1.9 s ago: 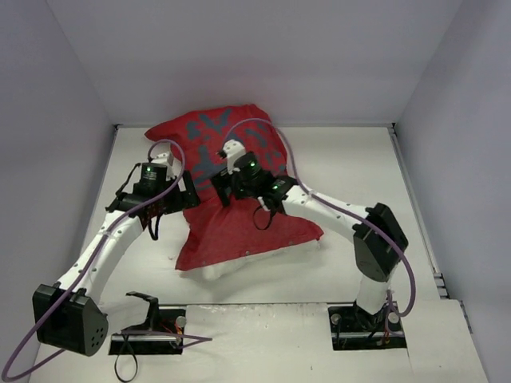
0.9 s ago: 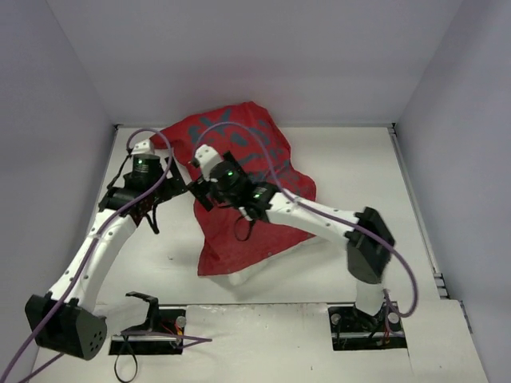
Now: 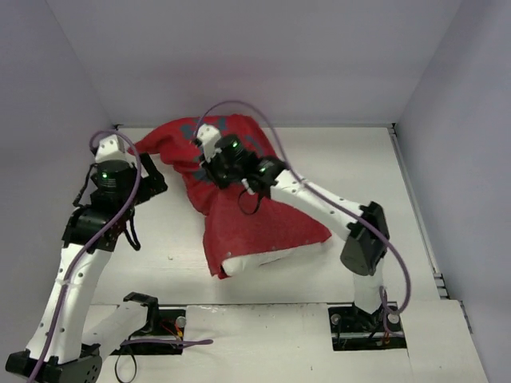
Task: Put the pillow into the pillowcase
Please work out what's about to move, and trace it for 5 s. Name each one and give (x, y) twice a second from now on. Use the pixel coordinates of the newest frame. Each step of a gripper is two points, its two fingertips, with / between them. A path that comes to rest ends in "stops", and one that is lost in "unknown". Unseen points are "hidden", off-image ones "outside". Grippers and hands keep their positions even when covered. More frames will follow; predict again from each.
red printed pillowcase: (242, 191) (224, 166) (232, 183) (235, 189) (234, 189) (222, 187) (208, 187) (199, 185) (192, 181) (188, 177) (188, 176)
white pillow: (247, 199) (233, 174) (238, 187) (239, 192) (238, 191) (226, 189) (211, 189) (202, 187) (194, 183) (189, 178) (188, 177)
left gripper: (166, 188)/(146, 154) (169, 162)/(147, 128) (237, 180)/(232, 143) (290, 214)/(304, 181) (307, 230)/(328, 204) (311, 213)/(325, 196) (304, 189)/(313, 177) (301, 178)/(308, 168) (301, 172)/(307, 165) (291, 188)/(304, 162) (276, 230)/(294, 196)
right gripper: (212, 180)/(205, 168) (246, 123)/(249, 120) (306, 123)/(299, 114) (339, 170)/(337, 155) (342, 203)/(347, 184) (323, 200)/(325, 189) (309, 184)/(310, 177) (304, 179)/(305, 172) (301, 179)/(302, 172) (296, 184)/(297, 172) (299, 184)/(302, 167)

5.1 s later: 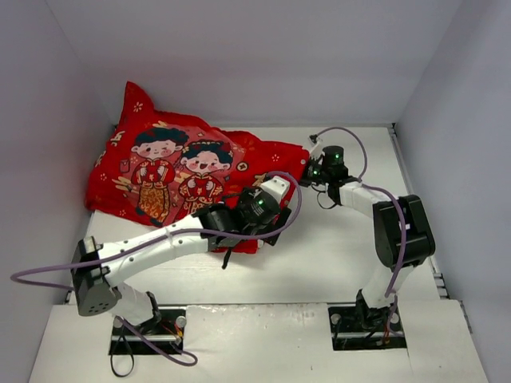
red printed pillowcase: (188, 176) (188, 176) (187, 175) (182, 165) (182, 164) (182, 164) (183, 167) (185, 171) stops
white pillow: (188, 177) (188, 177) (186, 176) (182, 167) hidden hidden hidden hidden hidden hidden hidden
left gripper: (271, 244)/(290, 210) (261, 243)/(273, 224) (254, 237)/(262, 228) (240, 210)/(248, 203) (250, 231)/(259, 202) (258, 237)/(267, 219) (251, 241)/(259, 228) (242, 246)/(249, 236) (238, 248)/(244, 242) stops
right gripper: (301, 183)/(304, 165) (300, 186)/(306, 159) (294, 182)/(304, 159) (294, 189)/(286, 181) (295, 194)/(285, 187) (295, 196)/(286, 189) (298, 186)/(287, 179) (301, 174)/(289, 167) (306, 172)/(293, 165) (307, 175)/(298, 170) (300, 177)/(299, 173)

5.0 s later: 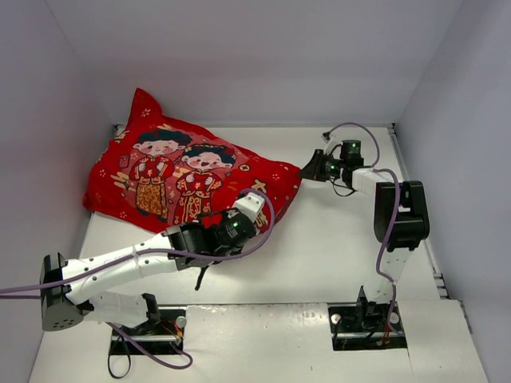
red printed pillowcase: (186, 174) (192, 157) (236, 143) (263, 137) (253, 139) (275, 156) (268, 177) (270, 139) (278, 110) (259, 134) (260, 124)
white pillow: hidden (190, 159) (237, 144) (265, 136) (255, 139) (276, 155) (271, 180) (273, 138) (287, 105) hidden hidden
left gripper: (240, 248)/(245, 242) (218, 178)/(223, 172) (183, 103)/(185, 96) (168, 60)/(167, 52) (164, 65)/(163, 58) (200, 162)/(199, 157) (185, 170)/(183, 165) (204, 71)/(202, 65) (176, 26)/(172, 18) (136, 16)/(132, 8) (148, 37)/(144, 29)
right gripper: (299, 177)/(299, 173) (307, 121)/(307, 117) (341, 58)/(341, 53) (355, 19)/(355, 13) (313, 29)/(313, 24) (371, 84)/(371, 77) (359, 107)/(360, 102) (348, 37)/(348, 30) (393, 4)/(392, 0) (386, 4)/(386, 0) (362, 16)/(361, 13)

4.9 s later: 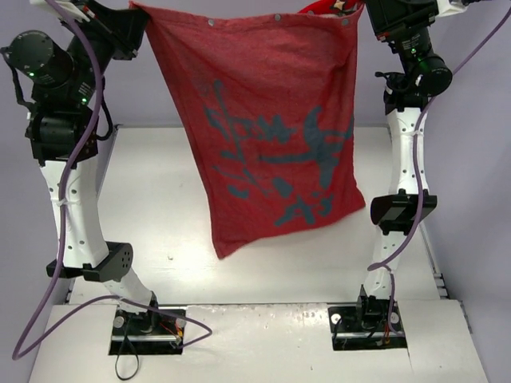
red printed pillowcase: (265, 120) (237, 143) (249, 226) (248, 213) (248, 213) (241, 218) (242, 223) (246, 226) (248, 204) (255, 198) (255, 198)
white pillow: hidden (239, 148) (250, 225) (248, 205) (248, 204) hidden hidden hidden hidden (253, 198) (253, 198)
left gripper: (148, 18)/(145, 10) (146, 118)/(143, 111) (199, 248)/(196, 241) (225, 225)/(199, 192) (216, 185)/(209, 150) (258, 229)/(256, 192) (259, 229)/(260, 193) (245, 209)/(249, 174) (249, 179)/(256, 148) (247, 170)/(250, 138) (164, 157)/(147, 116)
right gripper: (364, 3)/(363, 0) (352, 73)/(352, 68) (320, 211)/(320, 206) (330, 221)/(309, 207) (308, 175)/(285, 169) (250, 159)/(253, 134) (262, 159)/(271, 130) (300, 168)/(308, 139) (321, 189)/(333, 162) (336, 188)/(348, 157) (357, 166)/(375, 133)

